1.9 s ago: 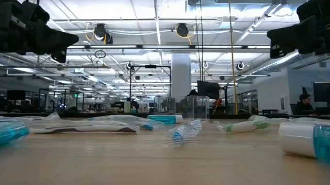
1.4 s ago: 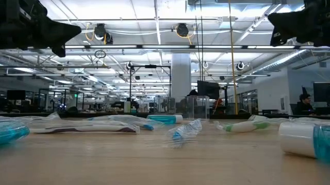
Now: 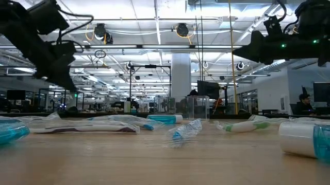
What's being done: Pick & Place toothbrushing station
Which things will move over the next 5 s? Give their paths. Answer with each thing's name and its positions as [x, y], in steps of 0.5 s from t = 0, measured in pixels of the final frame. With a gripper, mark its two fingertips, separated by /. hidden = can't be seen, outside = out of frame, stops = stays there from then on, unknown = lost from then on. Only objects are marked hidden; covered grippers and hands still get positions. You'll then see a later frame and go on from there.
wrapped purple and white toothbrush: [30, 119] [30, 119] [30, 119] [39, 119] [40, 119] [40, 119] [45, 119] [61, 104] [94, 67] [122, 47] [146, 52]
robot's left gripper: [74, 93]/[75, 92] [53, 103]/[59, 102] [36, 119]/[45, 118] [46, 118]/[53, 117] [59, 112]/[66, 110] [55, 116]/[62, 114] [51, 124]/[58, 124] [69, 120]/[70, 120] [119, 61]/[119, 61] [125, 30]/[125, 30] [148, 37]/[148, 37]

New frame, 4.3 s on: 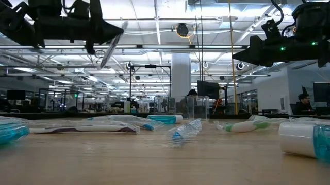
wrapped purple and white toothbrush: [113, 45] [136, 50] [160, 55] [163, 67] [166, 79] [168, 93] [168, 98] stops
robot's left gripper: [124, 31]/[124, 30] [134, 32]/[134, 32] [168, 43]/[169, 43] [175, 59]/[175, 59] [176, 69]/[176, 69] [178, 79]/[178, 79] [175, 79]/[178, 79] [163, 73]/[168, 73] [130, 60]/[133, 60] [114, 71]/[116, 70] [114, 71]/[115, 70]
robot's right gripper: [235, 61]/[235, 61] [235, 61]/[235, 61] [235, 61]/[235, 61] [235, 61]/[235, 61] [235, 60]/[235, 60] [235, 60]/[235, 60] [235, 60]/[235, 60] [235, 59]/[235, 59] [231, 56]/[232, 56] [215, 54]/[215, 56] [178, 89]/[177, 87]

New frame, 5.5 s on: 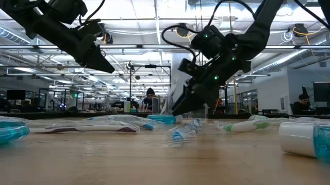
blue mouthwash bottle with white cap: [164, 119] [163, 119] [160, 120] [159, 120] [159, 120] [157, 120] [154, 120] [153, 120] [153, 120] [159, 120] [162, 119]
robot's left gripper: [113, 71]/[115, 70] [113, 71]/[115, 70] [113, 71]/[115, 70] [113, 72]/[115, 70] [113, 72]/[115, 70] [113, 72]/[115, 70] [113, 72]/[115, 69] [131, 77]/[133, 71] [147, 106]/[150, 102] [150, 115]/[154, 113] [145, 102]/[145, 105]
robot's right gripper: [175, 115]/[175, 111] [178, 119]/[177, 115] [172, 114]/[171, 110] [157, 94]/[163, 95] [162, 98]/[170, 98] [160, 121]/[169, 119] [160, 121]/[165, 117] [160, 117]/[163, 110] [159, 113]/[162, 107] [160, 115]/[162, 107] [166, 120]/[167, 112]

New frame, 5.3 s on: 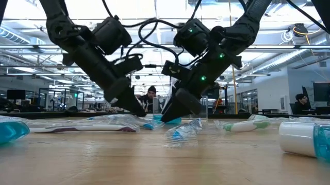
blue mouthwash bottle with white cap: [163, 119] [163, 119] [163, 119] [162, 119] [161, 118] [160, 118] [158, 116] stops
robot's left gripper: [144, 114]/[145, 116] [148, 110]/[148, 112] [150, 109]/[150, 111] [151, 109]/[150, 111] [150, 109]/[150, 111] [150, 110]/[148, 112] [148, 113]/[145, 116] stops
robot's right gripper: [164, 121]/[165, 114] [165, 122]/[167, 116] [171, 128]/[174, 124] [169, 126]/[170, 125] [166, 124]/[167, 121] [164, 122]/[165, 119] [161, 119]/[162, 116] stops

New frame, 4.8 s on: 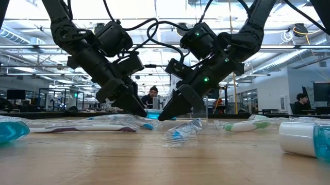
blue mouthwash bottle with white cap: [158, 115] [158, 114] [170, 84] [173, 71] [172, 77] [172, 91] [171, 96] [172, 98] [174, 100] [175, 103] [176, 104]
robot's left gripper: [147, 114]/[145, 115] [149, 111]/[147, 114] [159, 84]/[157, 89] [171, 58]/[167, 62] [169, 72]/[163, 76] [176, 78]/[170, 81] [172, 85]/[166, 88] [171, 87]/[165, 89] [177, 85]/[165, 90] [181, 60]/[175, 67] [141, 48]/[141, 49]
robot's right gripper: [160, 118]/[162, 115] [162, 119]/[164, 115] [195, 86]/[195, 84] [215, 68]/[215, 68] [224, 77]/[224, 76] [222, 72]/[222, 71] [222, 71]/[221, 71] [222, 71]/[221, 71] [222, 71]/[221, 71] [220, 70]/[220, 69] [224, 73]/[225, 74]

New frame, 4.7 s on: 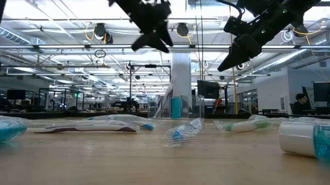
wrapped green and white toothbrush: [277, 120] [277, 120] [277, 120] [274, 120] [270, 118] [254, 111] [231, 75] [206, 35] [198, 65] [191, 91] [192, 98]
robot's left gripper: [170, 45]/[166, 51] [127, 57]/[128, 57] [127, 78]/[128, 78] [133, 79]/[135, 79] [127, 66]/[128, 65] [105, 39]/[106, 37] [104, 56]/[105, 54] [110, 48]/[111, 45] stops
robot's right gripper: [220, 69]/[219, 69] [237, 83]/[240, 85] [265, 108]/[270, 108] [268, 124]/[273, 125] [269, 124]/[270, 124] [246, 111]/[246, 111] [213, 24]/[213, 24] [198, 21]/[198, 21] [178, 56]/[178, 56] [183, 74]/[183, 74] [184, 83]/[185, 83]

